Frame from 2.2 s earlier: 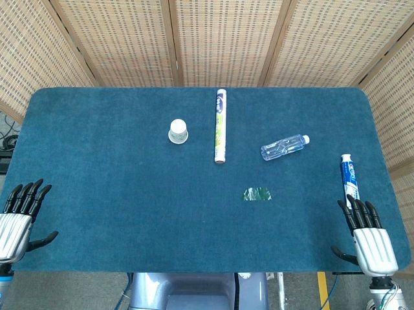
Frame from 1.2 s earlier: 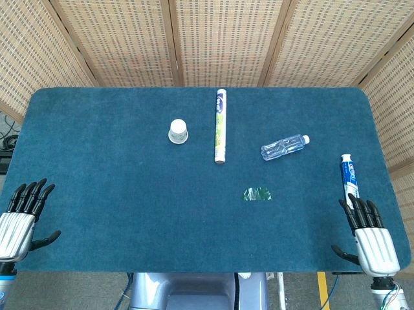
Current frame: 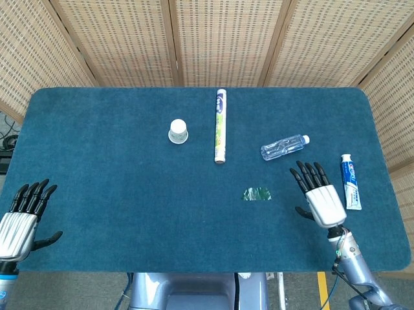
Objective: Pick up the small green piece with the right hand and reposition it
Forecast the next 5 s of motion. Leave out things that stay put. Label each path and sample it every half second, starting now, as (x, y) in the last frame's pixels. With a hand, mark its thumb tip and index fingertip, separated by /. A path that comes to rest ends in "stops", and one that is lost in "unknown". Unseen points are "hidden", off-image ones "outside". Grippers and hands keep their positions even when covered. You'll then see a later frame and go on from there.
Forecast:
right robot hand: (296, 207)/(290, 169) (285, 207)/(278, 170) (278, 204)/(270, 169) (272, 203)/(263, 170) (268, 202)/(258, 169) (265, 201)/(255, 169) (263, 199)/(253, 168) (260, 197)/(250, 164) (261, 196)/(251, 162) (265, 197)/(258, 169) (263, 199)/(258, 181)

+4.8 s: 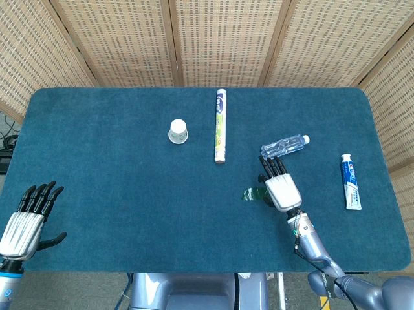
right robot hand: (263, 198)/(259, 180) (262, 199)/(258, 182) (264, 197)/(261, 182) (266, 195)/(264, 184) (265, 196)/(264, 186) (265, 196)/(263, 189) (264, 197)/(262, 190) (262, 196)/(261, 189) stops

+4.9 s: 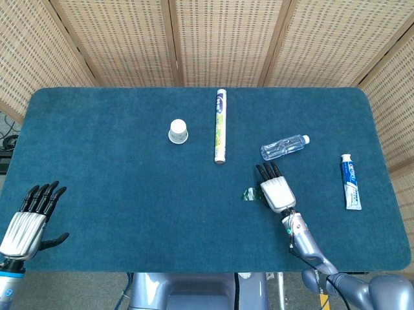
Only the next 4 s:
small green tape piece: (255, 194) (254, 194) (253, 194) (251, 193) (247, 193) (243, 191) (240, 185) (260, 177) (273, 185)
right robot hand: (261, 195)/(259, 190) (259, 194)/(258, 189) (258, 194)/(257, 189) (254, 193)/(254, 189) (246, 192)/(245, 188) (241, 189)/(239, 185) (241, 185)/(239, 180) (268, 180)/(268, 169) (314, 193)/(317, 164)

